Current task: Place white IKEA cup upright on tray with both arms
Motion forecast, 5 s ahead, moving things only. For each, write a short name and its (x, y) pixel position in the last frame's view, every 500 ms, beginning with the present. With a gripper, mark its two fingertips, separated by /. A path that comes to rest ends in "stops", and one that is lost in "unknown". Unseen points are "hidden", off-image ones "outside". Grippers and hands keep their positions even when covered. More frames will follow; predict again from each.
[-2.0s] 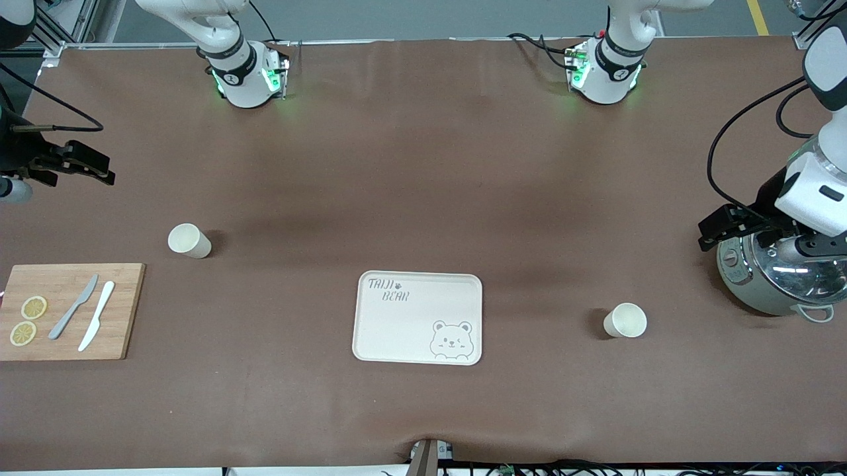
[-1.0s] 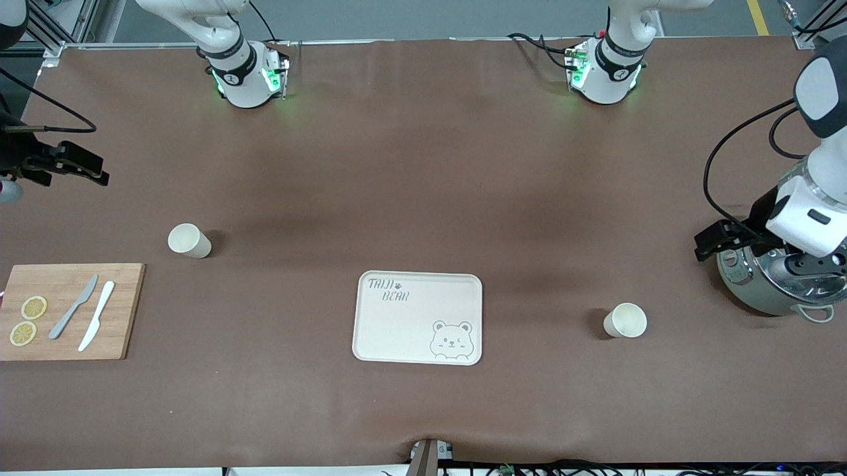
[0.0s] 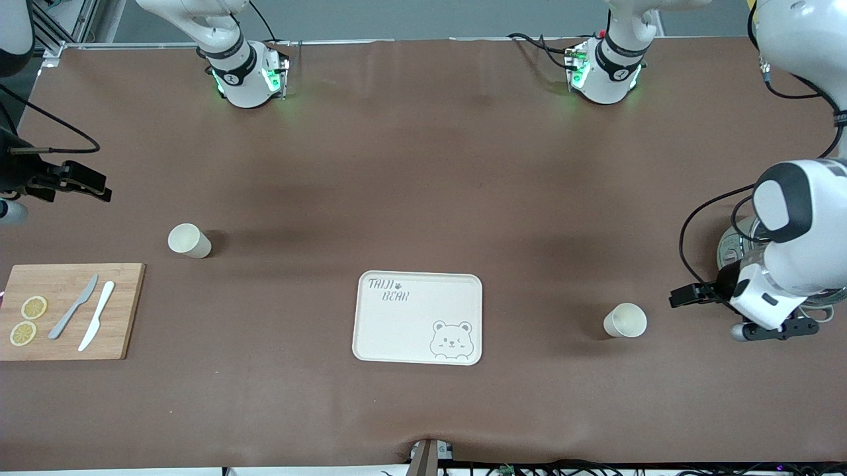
robot's left gripper: (672, 303)/(713, 299) (650, 308)/(690, 305) (642, 317)/(680, 314) (638, 321)/(675, 318) (633, 323)/(670, 319) (629, 327)/(665, 324) (624, 330)/(660, 329) stops
robot's right gripper: (57, 198)/(109, 197) (60, 202)/(111, 201) (65, 205)/(115, 204) (72, 210)/(122, 209) (79, 217)/(127, 217) (95, 228)/(140, 228) (95, 230)/(140, 231) (97, 230)/(139, 238) (99, 234)/(137, 246) (118, 241)/(153, 254) (127, 235)/(161, 248)

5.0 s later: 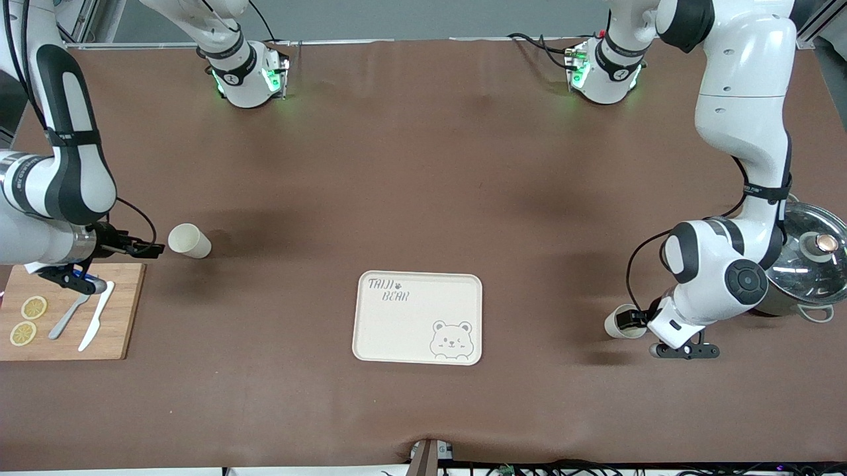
white cup: (625, 321) (625, 321) (625, 321) (627, 327) (627, 327) (640, 326) (596, 314) (511, 288) (468, 292) (452, 303) (448, 307)
robot's left gripper: (622, 326)/(657, 326) (621, 326)/(654, 326) (627, 327)/(646, 327) (635, 328)/(638, 328) (635, 329)/(636, 328) (649, 328)/(650, 328) (608, 315)/(610, 314) (522, 287)/(523, 287) (477, 292)/(479, 291) (460, 302)/(462, 302) (459, 309)/(460, 309)
robot's right gripper: (127, 236)/(160, 248) (138, 232)/(170, 244) (140, 231)/(172, 243) (139, 232)/(171, 244) (143, 234)/(174, 245) (142, 233)/(173, 244) (144, 234)/(175, 245) (148, 234)/(178, 245) (152, 234)/(181, 244) (163, 237)/(182, 243) (171, 239)/(178, 241)

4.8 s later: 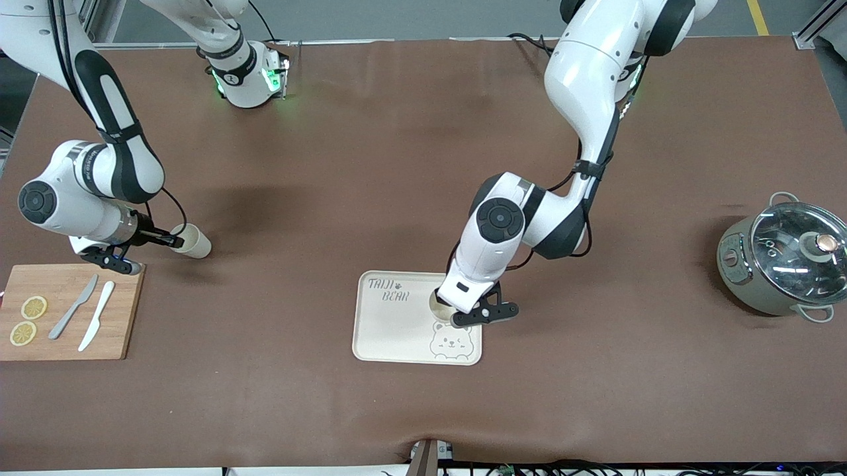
white cup: (189, 241) (188, 243) (188, 245) (188, 245) (191, 247) (197, 252) (212, 261) (236, 273) (257, 284) (295, 296) (337, 304)
robot's left gripper: (457, 305)/(458, 305) (459, 312)/(461, 312) (460, 316)/(461, 316) (462, 318)/(463, 317) (461, 319)/(463, 319) (451, 322)/(471, 319) (451, 327)/(488, 319) (499, 318)/(543, 311) (620, 301)/(670, 298) (699, 276)/(749, 272) (705, 220)/(758, 219)
robot's right gripper: (167, 238)/(180, 243) (173, 240)/(176, 241) (174, 240)/(175, 240) (174, 240)/(175, 240) (177, 239)/(178, 239) (184, 244)/(185, 245) (197, 256)/(198, 256) (226, 266)/(227, 266) (242, 275)/(243, 276) (286, 286)/(287, 287) (332, 293)/(332, 294)

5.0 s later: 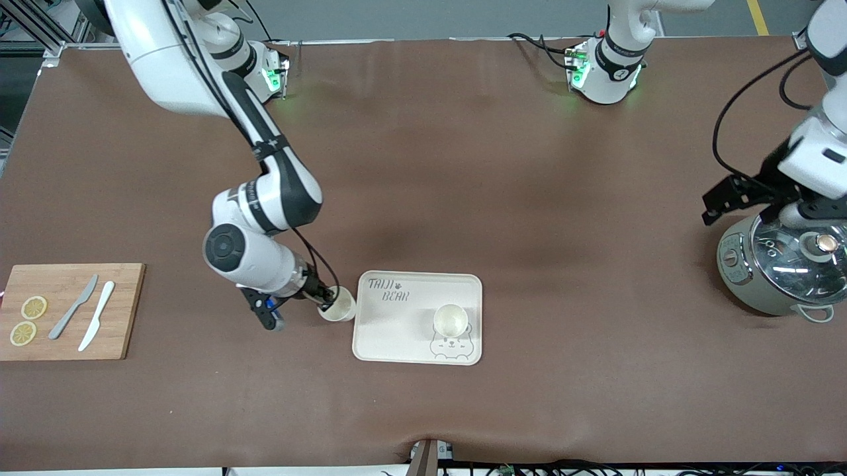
white cup: (336, 304) (363, 304) (371, 304) stops
robot's left gripper: (706, 221)/(758, 220) (728, 190)/(783, 190) (732, 176)/(783, 174) (726, 186)/(775, 182) (725, 186)/(774, 182) (727, 187)/(776, 183) (729, 191)/(778, 187) (728, 194)/(778, 190) (734, 199)/(785, 195) stops
robot's right gripper: (330, 293)/(331, 294) (358, 291)/(359, 292) (369, 292)/(369, 293) (369, 292)/(370, 293) (369, 292)/(370, 293) (368, 290)/(371, 294) (368, 288)/(372, 295) (365, 285)/(374, 300) (357, 280)/(376, 309) stops

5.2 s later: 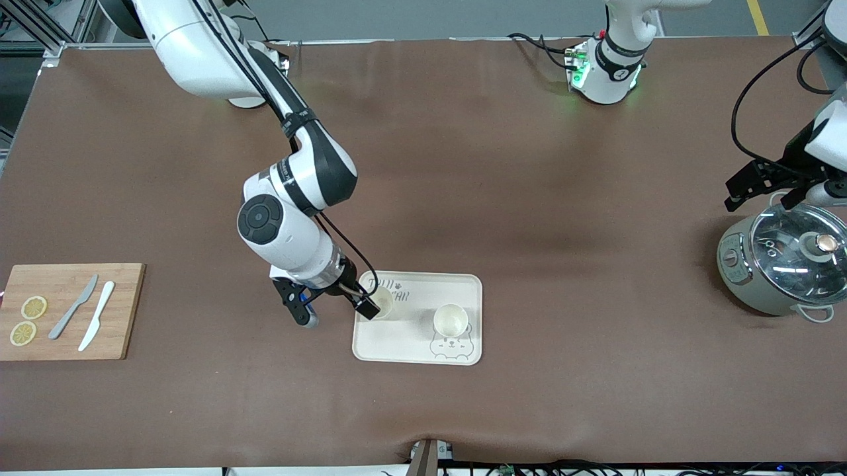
robot's left gripper: (729, 208)/(781, 206) (727, 223)/(779, 221) (729, 223)/(781, 221) (731, 224)/(784, 222) (734, 224)/(788, 222) (741, 229)/(795, 227) (740, 236)/(794, 233) (726, 223)/(775, 219) stops
robot's right gripper: (353, 282)/(375, 311) (346, 279)/(369, 308) (342, 278)/(364, 308) (341, 277)/(363, 308) (326, 277)/(348, 308) (309, 277)/(332, 308) (247, 269)/(275, 296) (187, 254)/(221, 276) (141, 251)/(180, 266) (111, 241)/(157, 251) (90, 232)/(140, 234)

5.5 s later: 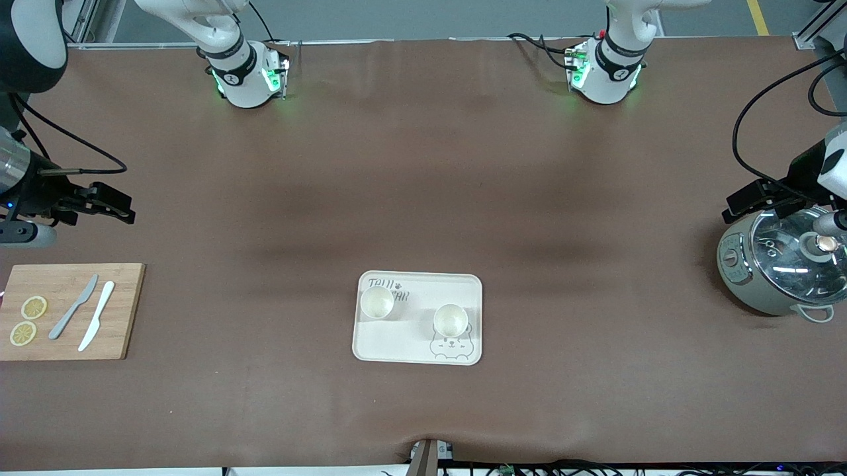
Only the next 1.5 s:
robot's right gripper: (79, 220)/(131, 218) (80, 198)/(133, 196) (68, 200)/(123, 196) (65, 197)/(120, 193)

